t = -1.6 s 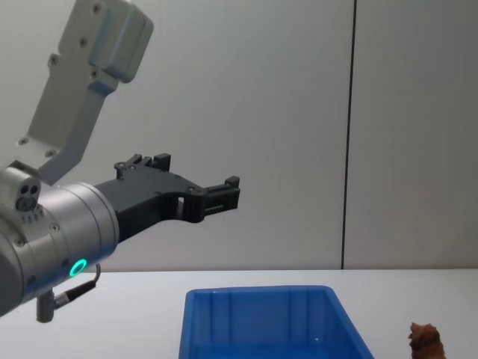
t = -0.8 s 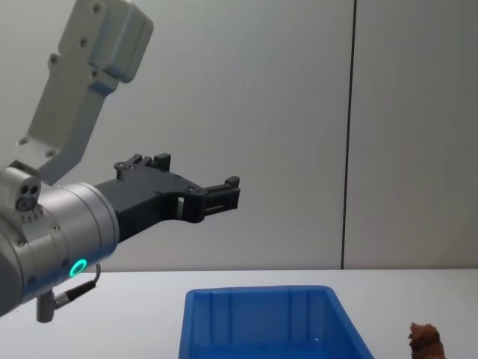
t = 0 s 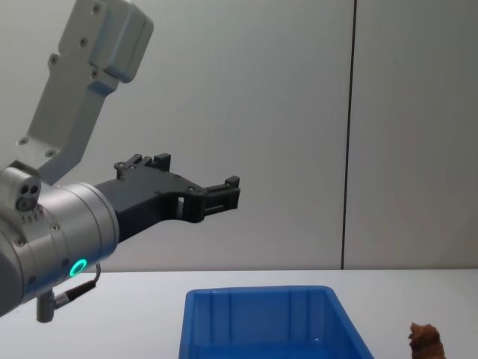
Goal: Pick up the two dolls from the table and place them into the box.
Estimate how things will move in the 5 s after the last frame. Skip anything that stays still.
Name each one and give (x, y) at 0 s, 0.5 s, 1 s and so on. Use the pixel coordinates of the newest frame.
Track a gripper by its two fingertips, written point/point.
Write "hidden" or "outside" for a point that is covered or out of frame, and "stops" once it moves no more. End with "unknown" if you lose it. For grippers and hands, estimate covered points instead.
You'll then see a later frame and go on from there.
pink toy pig: hidden hidden hidden hidden (410, 228) (363, 270) (316, 313) (279, 347) stops
right gripper: outside outside outside (449, 228)/(461, 224) (376, 197)/(413, 191) (289, 230)/(344, 212) (203, 263)/(275, 234) (157, 282)/(242, 245) (271, 246)/(348, 215) (378, 223)/(443, 196) (443, 258)/(477, 231)

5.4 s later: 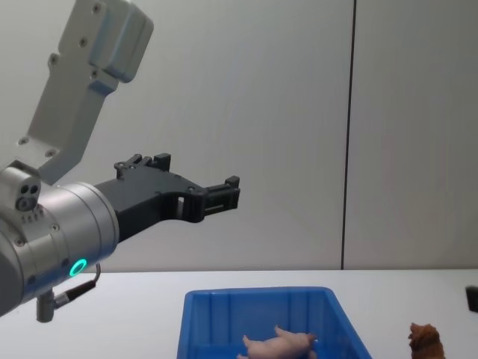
brown toy lion: (428, 347) (428, 347) (428, 347) (428, 347) (427, 347) (429, 344) (430, 313) (401, 254) (337, 230) (294, 243) hidden
right gripper: (471, 299)/(477, 271) (458, 344)/(477, 318) outside outside (422, 358)/(474, 358) outside (426, 331)/(453, 318) (394, 266)/(421, 253) (331, 236)/(358, 222) (265, 242)/(304, 228) (246, 237)/(304, 223)

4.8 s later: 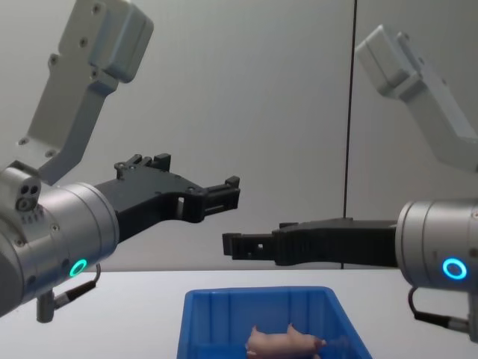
left gripper: (164, 165)/(234, 191) (164, 165)/(234, 191) (139, 199)/(210, 224) (115, 234)/(186, 256) (90, 268)/(162, 288) (86, 301)/(153, 318) (81, 334)/(143, 347) (82, 351)/(142, 358) (86, 358)/(147, 358) outside outside
right gripper: (229, 246)/(286, 233) (272, 224)/(331, 209) outside outside outside outside outside outside outside outside outside

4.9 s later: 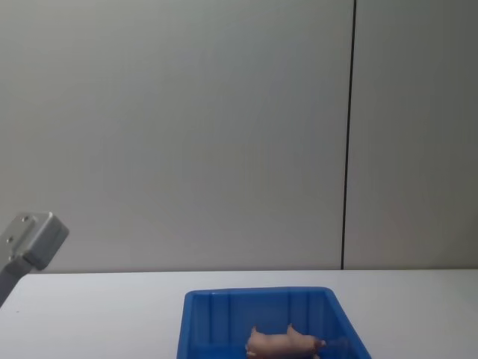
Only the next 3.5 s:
blue toy duck: hidden hidden hidden hidden (139, 229) (174, 224) (239, 234) hidden
left gripper: outside outside outside outside (132, 233)/(151, 239) (168, 229)/(184, 234) (237, 240)/(250, 245) (274, 259)/(314, 268)

